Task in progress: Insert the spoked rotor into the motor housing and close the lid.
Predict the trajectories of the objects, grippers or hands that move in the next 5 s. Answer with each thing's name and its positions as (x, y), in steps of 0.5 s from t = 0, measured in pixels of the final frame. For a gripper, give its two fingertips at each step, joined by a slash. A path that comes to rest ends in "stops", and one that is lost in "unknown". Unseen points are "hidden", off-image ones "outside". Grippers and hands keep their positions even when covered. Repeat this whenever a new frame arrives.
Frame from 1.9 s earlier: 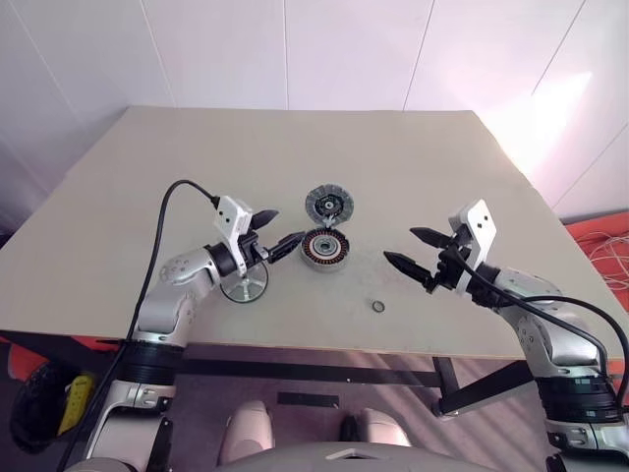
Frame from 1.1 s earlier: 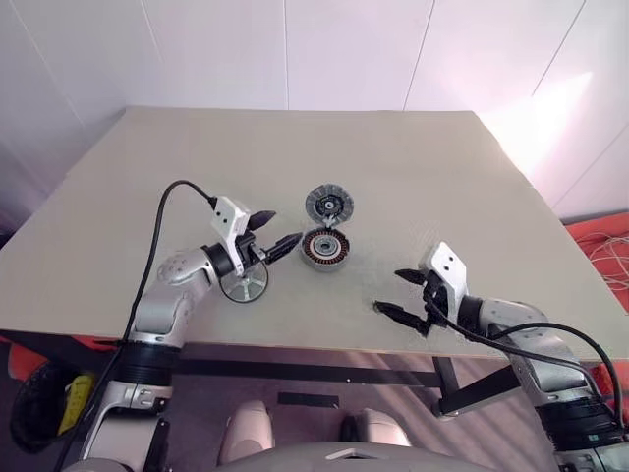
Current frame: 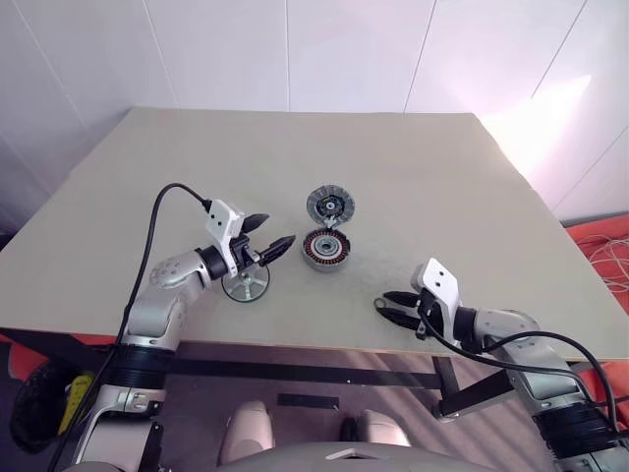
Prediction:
small metal ring: (380, 303) (382, 287) (350, 267) (318, 247) (321, 245) stops
left gripper: (269, 215)/(296, 236) (260, 216)/(286, 236) (249, 219)/(275, 236) (238, 221)/(264, 237) stops
right gripper: (382, 294)/(375, 309) (384, 281)/(378, 292) (351, 263)/(345, 273) (318, 244)/(313, 255) (322, 240)/(317, 250) (326, 239)/(320, 248) (326, 239)/(320, 248) (324, 232)/(320, 251) (323, 230)/(315, 248) (320, 236)/(317, 240) (322, 234)/(320, 238)

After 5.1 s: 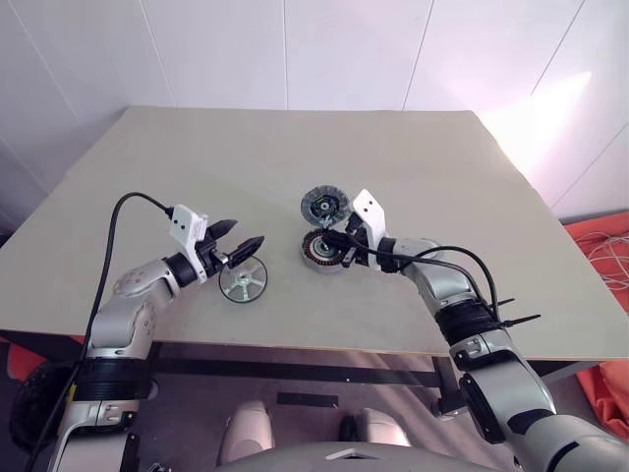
spoked rotor: (244, 279) (242, 279) (242, 279) (242, 279) (240, 280) (238, 280) (236, 278) (236, 286) (239, 279) (260, 256) (266, 250)
left gripper: (238, 221)/(264, 237) (237, 220)/(263, 237) (237, 220)/(263, 237) (235, 220)/(261, 236) (216, 250)/(239, 260) (212, 268)/(222, 273) (216, 277)/(223, 280) (224, 281)/(227, 285) (231, 274)/(233, 281) (252, 252)/(255, 259) (258, 247)/(260, 252)
right gripper: (322, 234)/(320, 238) (314, 243)/(313, 247) (313, 230)/(312, 234) (310, 243)/(308, 247) (326, 225)/(325, 229) (334, 218)/(333, 221) (336, 218)/(335, 221) (336, 217)/(335, 220) (338, 217)/(337, 219) stops

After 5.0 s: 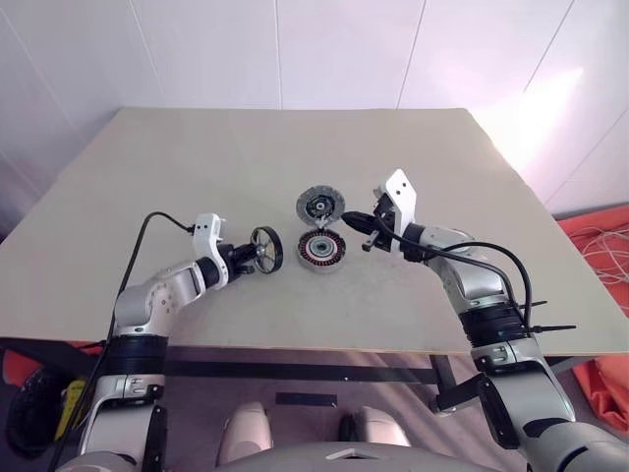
spoked rotor: (266, 250) (273, 242) (276, 244) (278, 244) (280, 244) (281, 239) (281, 238) (282, 237) (271, 218) (308, 233) (332, 234)
left gripper: (258, 247)/(260, 252) (260, 235)/(258, 241) (244, 223)/(242, 229) (253, 230)/(248, 248) (269, 231)/(263, 244) (274, 226)/(269, 240) (271, 228)/(268, 237) (270, 231)/(268, 237) (256, 215)/(255, 222) (290, 227)/(289, 235) (313, 227)/(313, 236)
right gripper: (341, 214)/(340, 218) (341, 214)/(340, 218) (341, 214)/(340, 218) (341, 215)/(340, 218) (341, 215)/(340, 218) (342, 215)/(341, 218) (342, 215)/(341, 218) (342, 215)/(341, 218) (342, 215)/(341, 218) (369, 218)/(368, 221) (391, 252)/(390, 255)

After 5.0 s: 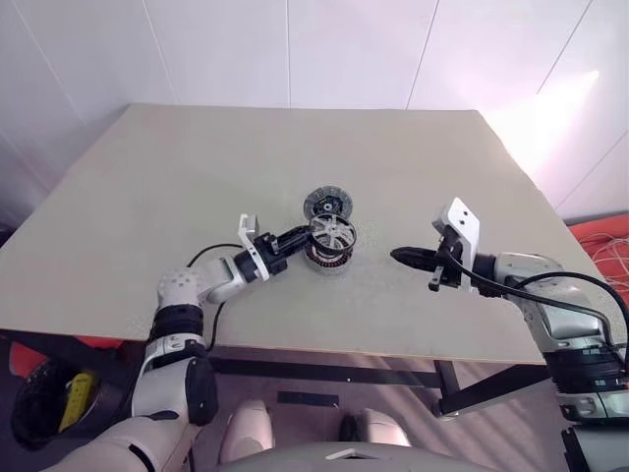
spoked rotor: (332, 234) (330, 241) (334, 242) (335, 246) (334, 249) (333, 249) (330, 248) stops
left gripper: (313, 227)/(313, 236) (316, 232)/(313, 240) (320, 233)/(317, 241) (319, 231)/(315, 240) (299, 228)/(297, 235) (290, 228)/(288, 232) (287, 221)/(285, 225) (283, 214)/(282, 218) (280, 210)/(279, 214) (278, 209)/(276, 213) (275, 205)/(273, 208)
right gripper: (391, 252)/(390, 255) (391, 243)/(390, 246) (388, 237)/(387, 240) (383, 226)/(382, 230) (366, 229)/(365, 232) (334, 232)/(333, 235) (326, 232)/(325, 235) (319, 231)/(318, 234) (325, 232)/(324, 235) (344, 237)/(343, 241) (341, 248)/(342, 253)

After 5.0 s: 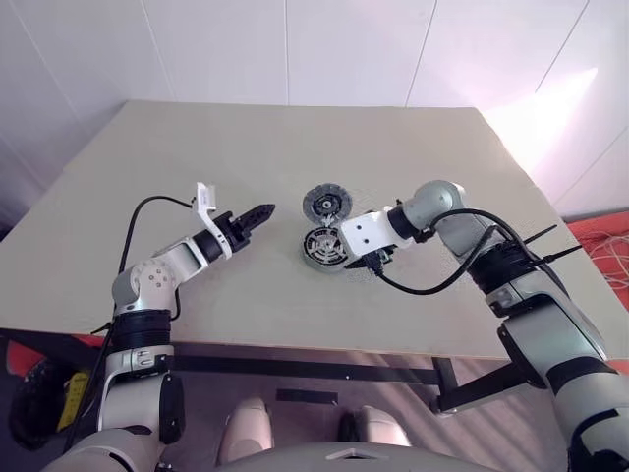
round motor lid: (327, 204) (327, 204) (327, 204) (325, 203) (322, 203) (318, 204) (318, 202) (319, 203) (319, 203) (316, 204) (313, 204)
right gripper: (341, 248)/(342, 253) (335, 242)/(342, 278) (339, 248)/(346, 274) (336, 245)/(346, 275) (333, 242)/(346, 275) (326, 236)/(346, 279) (328, 238)/(343, 279) (331, 243)/(342, 272) (334, 249)/(341, 262) (333, 250)/(339, 259) (332, 251)/(337, 256)

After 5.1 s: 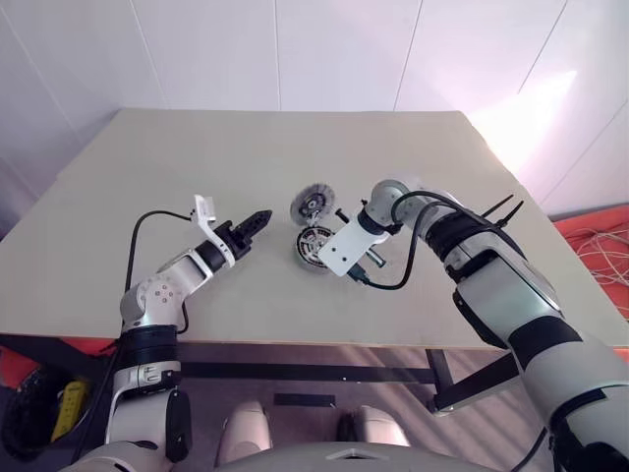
spoked rotor: (317, 246) (330, 245) (361, 243) (331, 251) (313, 247) (305, 242) (303, 244) (309, 245) stops
round motor housing: (317, 250) (329, 249) (359, 247) (329, 255) (312, 251) (304, 245) (303, 248) (309, 249) stops
round motor lid: (313, 205) (331, 206) (369, 203) hidden hidden hidden (336, 231) (342, 229) (340, 228) hidden hidden
left gripper: (272, 210)/(271, 213) (272, 209)/(271, 213) (273, 214)/(274, 218) (275, 225)/(275, 229) (249, 223)/(249, 227) (241, 224)/(241, 228) (242, 220)/(242, 224) (253, 211)/(253, 215) (265, 207)/(264, 211) (260, 211)/(259, 215) (255, 212)/(255, 216)
right gripper: (332, 251)/(336, 256) (341, 250)/(345, 255) (365, 250)/(368, 255) (318, 261)/(321, 265) (292, 251)/(294, 255) (279, 240)/(282, 244) (280, 213)/(281, 217) (338, 152)/(339, 156) (380, 223)/(381, 226) (322, 227)/(323, 231) (285, 232)/(286, 235)

